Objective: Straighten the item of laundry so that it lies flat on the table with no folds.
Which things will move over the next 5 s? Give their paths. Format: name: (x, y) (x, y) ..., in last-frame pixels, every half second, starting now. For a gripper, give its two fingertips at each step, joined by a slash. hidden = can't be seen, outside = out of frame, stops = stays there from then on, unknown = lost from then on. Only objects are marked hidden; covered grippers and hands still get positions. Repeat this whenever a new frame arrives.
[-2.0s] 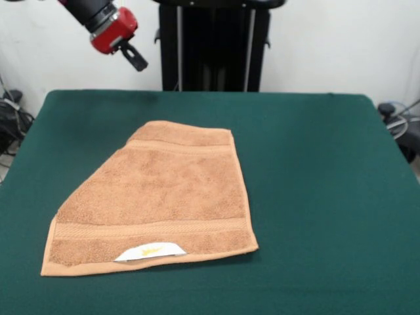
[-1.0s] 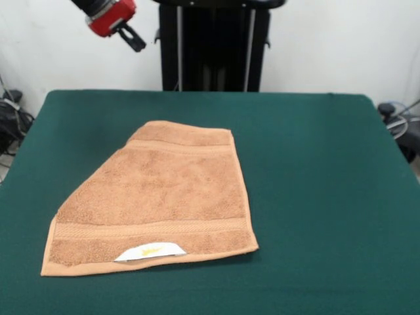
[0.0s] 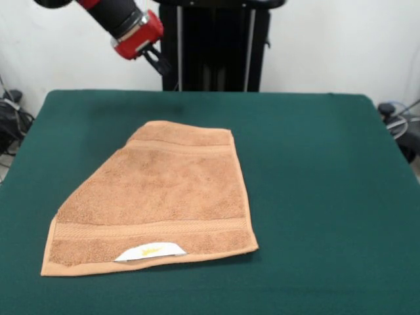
gripper: (168, 72)/(168, 72) (172, 90)/(172, 90) (178, 98)/(178, 98) (188, 94)/(188, 94) (185, 116)/(185, 116) (172, 148)/(172, 148) (172, 147)/(172, 147) (172, 147)/(172, 147) (174, 146)/(174, 146) (180, 145)/(180, 145) (189, 145)/(189, 145)

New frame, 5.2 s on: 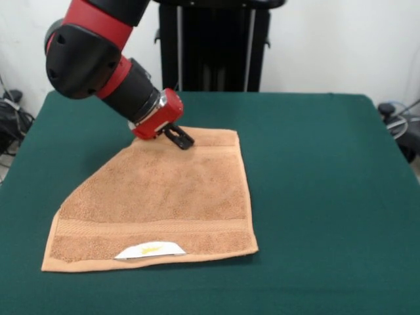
orange towel: (164, 201) (164, 201) (165, 200) (166, 199) (168, 198) (168, 198) (168, 198) (168, 198) (172, 197) (176, 196) (177, 196)
gripper: (189, 144)/(189, 144) (192, 143)/(192, 143) (194, 143)/(194, 143) (198, 142)/(198, 142) (204, 141)/(204, 141) (204, 142)/(204, 142) (204, 142)/(204, 142) (204, 141)/(204, 141) (206, 141)/(206, 141) (220, 142)/(220, 142) (221, 143)/(221, 143)

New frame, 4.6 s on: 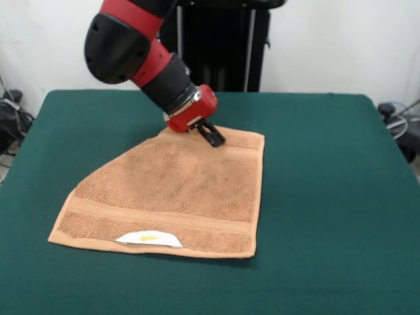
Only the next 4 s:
gripper: (220, 143)/(220, 143) (221, 143)/(221, 143) (220, 143)/(220, 143) (220, 144)/(220, 144) (220, 145)/(220, 145) (220, 144)/(220, 144) (220, 143)/(220, 143) (221, 137)/(221, 137) (207, 134)/(207, 134)

